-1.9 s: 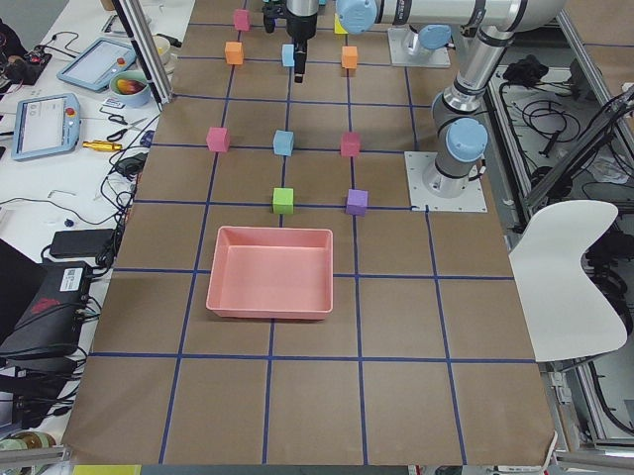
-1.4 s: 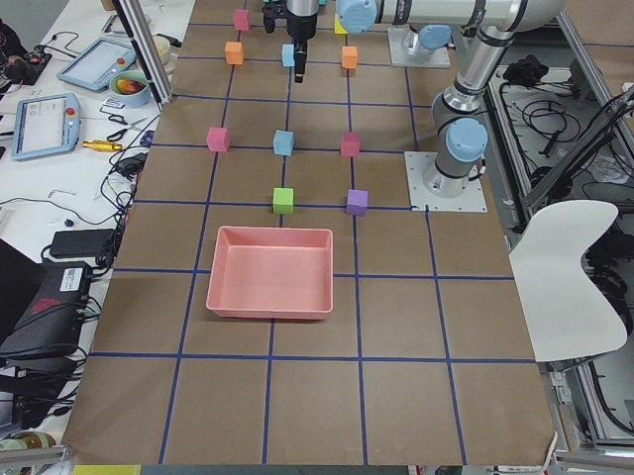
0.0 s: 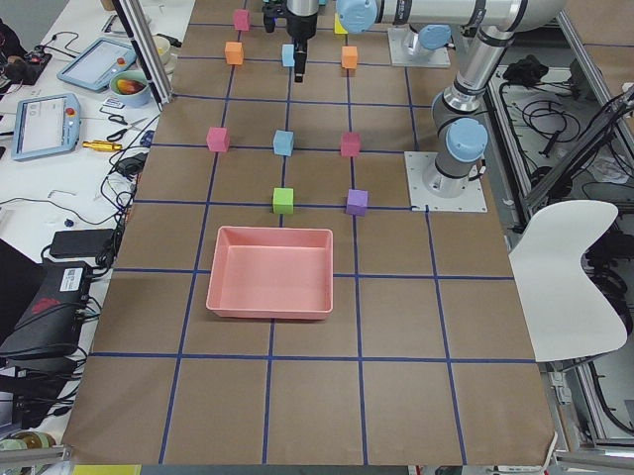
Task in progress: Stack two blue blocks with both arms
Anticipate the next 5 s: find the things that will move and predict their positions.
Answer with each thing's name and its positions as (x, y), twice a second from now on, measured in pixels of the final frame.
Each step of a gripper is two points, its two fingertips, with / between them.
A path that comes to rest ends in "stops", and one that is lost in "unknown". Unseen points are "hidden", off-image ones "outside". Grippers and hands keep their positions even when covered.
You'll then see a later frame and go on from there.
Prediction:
robot's left gripper: (298, 84)/(299, 64) (298, 84)/(299, 64) (298, 84)/(299, 64) (298, 84)/(299, 64) (299, 84)/(299, 64) (298, 87)/(298, 68) (289, 112)/(290, 92) (281, 135)/(282, 116) (282, 142)/(284, 124) (287, 151)/(290, 133) (285, 153)/(288, 135)
robot's right gripper: outside (293, 9)/outside (279, 33)/(279, 20) (287, 50)/(287, 37) (291, 59)/(291, 47) (289, 60)/(289, 50) (291, 55)/(291, 48) (316, 57)/(316, 49) (330, 81)/(329, 74) (333, 94)/(332, 87) (333, 99)/(333, 92)

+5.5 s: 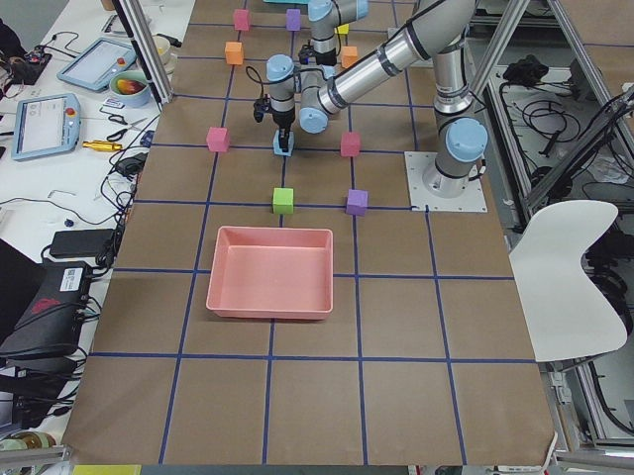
light blue block: (283, 142) (288, 128) (294, 113) (302, 99) (320, 88) (331, 81) stops
light blue block: (326, 76) (328, 84) (331, 91) (333, 97) stops
robot's left gripper: (285, 153)/(288, 136) (285, 145)/(287, 135) (293, 122)/(294, 112) (313, 97)/(313, 88) (327, 88)/(326, 79) (334, 90)/(332, 81) (335, 93)/(334, 84) (336, 93)/(333, 79) (325, 82)/(324, 64) (299, 80)/(301, 60) (291, 80)/(292, 59)
robot's right gripper: (332, 101)/(331, 88) (321, 82)/(321, 69) (309, 45)/(309, 32) (307, 13)/outside (307, 2)/outside (307, 1)/outside outside outside outside stops

